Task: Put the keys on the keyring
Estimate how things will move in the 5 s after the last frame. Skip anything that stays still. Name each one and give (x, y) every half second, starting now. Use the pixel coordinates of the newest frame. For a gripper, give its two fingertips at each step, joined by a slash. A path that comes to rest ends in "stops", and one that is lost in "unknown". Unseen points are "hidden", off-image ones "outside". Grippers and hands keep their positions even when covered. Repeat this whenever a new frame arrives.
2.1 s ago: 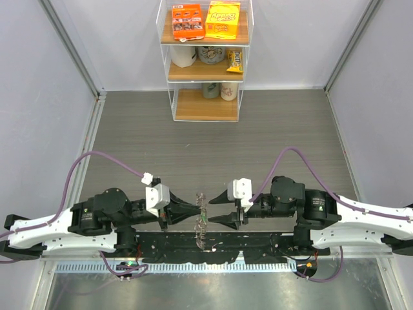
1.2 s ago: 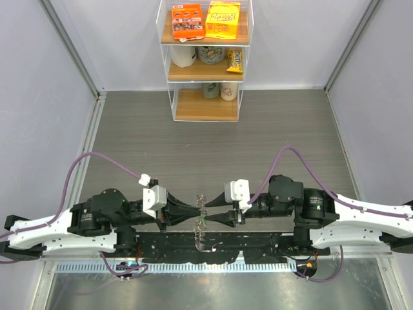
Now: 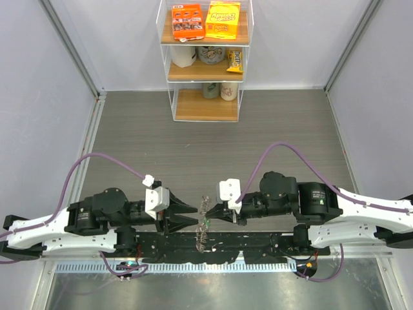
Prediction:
metal disc with keyrings: (203, 224) (207, 229) (207, 232) (208, 230) (211, 227) (215, 221) (217, 216) (216, 216) (214, 214) (213, 214) (204, 227)
green-headed key: (207, 225) (211, 228) (211, 231) (212, 232) (214, 229) (214, 225) (213, 222) (212, 222) (211, 224) stops
robot's left gripper: (198, 212)/(199, 221) (203, 218)/(204, 228) (205, 221)/(205, 228) (206, 226)/(206, 226) (207, 223)/(207, 223) (208, 218)/(208, 218) (208, 216)/(208, 216) (208, 216)/(208, 216) (207, 216)/(207, 216) (206, 217)/(206, 217) (204, 213)/(204, 222)
robot's right gripper: (207, 215)/(207, 214) (213, 222)/(213, 221) (209, 224)/(209, 224) (209, 225)/(209, 224) (210, 229)/(209, 220) (223, 228)/(221, 211) (212, 223)/(211, 211) (211, 218)/(210, 208) (208, 217)/(208, 208) (207, 215)/(206, 213) (206, 215)/(206, 215)

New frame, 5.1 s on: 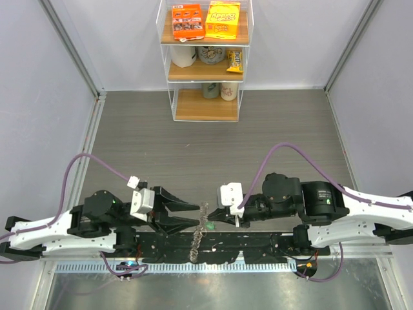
metal disc with keyrings: (199, 232) (209, 225) (208, 227) (206, 229) (204, 230) (202, 232) (201, 233) (203, 232) (202, 229) (202, 229) (198, 224)
green-headed key: (210, 226) (214, 231) (212, 231) (210, 231) (208, 231) (206, 230) (205, 229) (207, 229) (208, 226) (205, 222) (203, 221)
robot's left gripper: (200, 209)/(200, 221) (202, 214)/(202, 226) (204, 217)/(204, 229) (205, 219)/(205, 227) (205, 221)/(205, 225) (202, 218)/(202, 226) (204, 220)/(204, 224) (205, 221)/(205, 221) (203, 219)/(203, 219) (202, 216)/(202, 216) (200, 216)/(200, 216)
robot's right gripper: (208, 217)/(208, 217) (211, 222)/(211, 222) (209, 224)/(209, 223) (207, 222)/(207, 222) (207, 222)/(207, 221) (205, 221)/(205, 221) (204, 221)/(204, 220) (206, 221)/(206, 221) (209, 224)/(210, 213) (210, 222)/(211, 210) (204, 213)/(205, 207)

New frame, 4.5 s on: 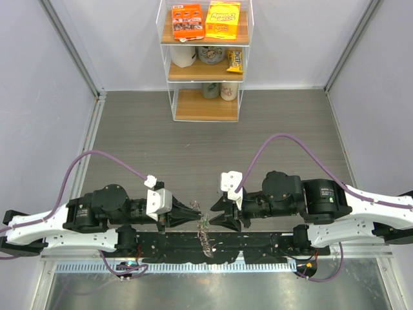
metal disc with keyrings: (202, 229) (198, 224) (196, 223) (196, 226) (197, 226) (198, 222) (197, 221) (194, 221) (195, 220) (193, 221) (191, 222)
robot's left gripper: (202, 216)/(202, 216) (200, 216)/(200, 216) (198, 215)/(198, 215) (198, 214)/(198, 214) (198, 213)/(198, 213) (199, 211)/(199, 211) (196, 210)/(196, 210) stops
robot's right gripper: (210, 222)/(211, 210) (204, 212)/(204, 208) (203, 214)/(203, 214) (214, 209)/(215, 204) (209, 221)/(210, 209) (204, 225)/(204, 212) (202, 216)/(202, 215) (201, 215)/(201, 214) (202, 214)/(202, 213) (199, 216)/(199, 215) (208, 217)/(209, 205)

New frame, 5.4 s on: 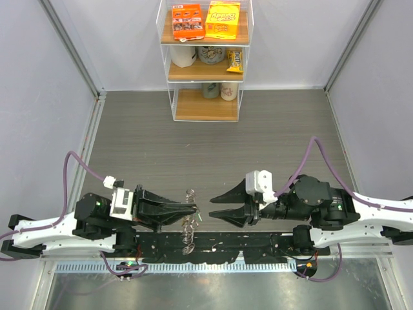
metal disc with keyrings: (189, 222) (198, 221) (195, 221) (192, 220) (195, 222) (201, 229) (208, 235) (207, 238) (202, 237) (200, 235) (200, 231)
green-headed key: (199, 216) (201, 218) (200, 221) (197, 221) (199, 222) (207, 225) (211, 232) (211, 237) (209, 237) (208, 236) (206, 234)
robot's left gripper: (196, 208)/(196, 208) (196, 208)/(196, 208) (196, 208)/(196, 208) (196, 208)/(196, 208) (195, 209)/(195, 209) (193, 207)/(192, 218) (206, 219)/(206, 229) (204, 223)/(204, 232) (204, 225)/(204, 232) (204, 229)/(204, 229) (201, 226)/(201, 226)
robot's right gripper: (209, 213)/(210, 201) (203, 215)/(203, 201) (198, 216)/(197, 203) (197, 212)/(197, 207) (195, 211)/(195, 210) (205, 217)/(205, 217) (213, 226)/(213, 226) (211, 230)/(211, 230) (207, 229)/(207, 229) (206, 228)/(206, 228) (211, 229)/(211, 218)

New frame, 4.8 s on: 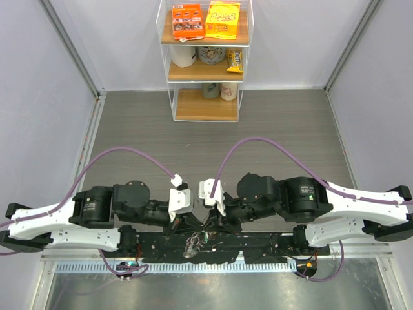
metal disc with keyrings: (199, 234) (200, 227) (198, 223) (199, 224) (197, 227) (191, 232) (196, 229) (198, 230) (193, 230) stops
green-headed key: (207, 236) (204, 229) (203, 226) (202, 223) (201, 223) (199, 225) (200, 226) (201, 225) (200, 226) stops
robot's left gripper: (202, 227)/(202, 227) (200, 222)/(200, 222) (200, 217)/(200, 217) (201, 217)/(201, 217) (200, 218)/(200, 218) (200, 218)/(200, 218) (199, 217)/(199, 217) stops
robot's right gripper: (205, 229)/(205, 226) (218, 221)/(217, 207) (205, 223)/(205, 210) (204, 216)/(204, 214) (203, 217)/(203, 217) (200, 220)/(200, 220) (205, 221)/(205, 212) (209, 218)/(208, 208) (203, 220)/(203, 209) (202, 218)/(202, 206) (199, 219)/(199, 207)

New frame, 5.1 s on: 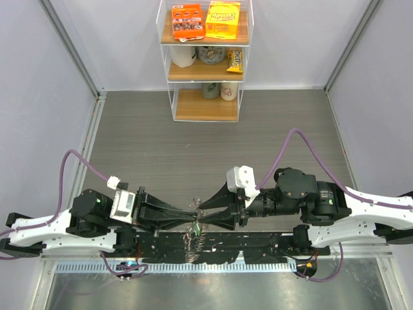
metal disc with keyrings: (195, 230) (193, 229) (193, 228) (195, 229) (191, 228) (187, 228) (197, 233) (204, 238) (198, 241) (192, 245) (193, 241)
green-headed key: (197, 229) (197, 228) (198, 229) (200, 230) (197, 227) (192, 226) (201, 231) (207, 238) (204, 241) (200, 245) (199, 244)
robot's left gripper: (197, 216)/(197, 216) (197, 216)/(197, 216) (197, 216)/(197, 216) (197, 216)/(197, 216) (196, 217)/(196, 217) (195, 216)/(195, 216) (191, 218)/(190, 225) (199, 229)/(198, 238) (199, 232)/(198, 242) (197, 234)/(197, 241) (196, 236)/(196, 236)
robot's right gripper: (199, 219)/(198, 207) (204, 220)/(203, 207) (201, 222)/(200, 208) (196, 221)/(196, 210) (194, 222)/(193, 213) (194, 218)/(194, 217) (202, 223)/(202, 223) (211, 236)/(211, 235) (206, 238)/(206, 238) (198, 238)/(198, 238) (199, 238)/(198, 237)

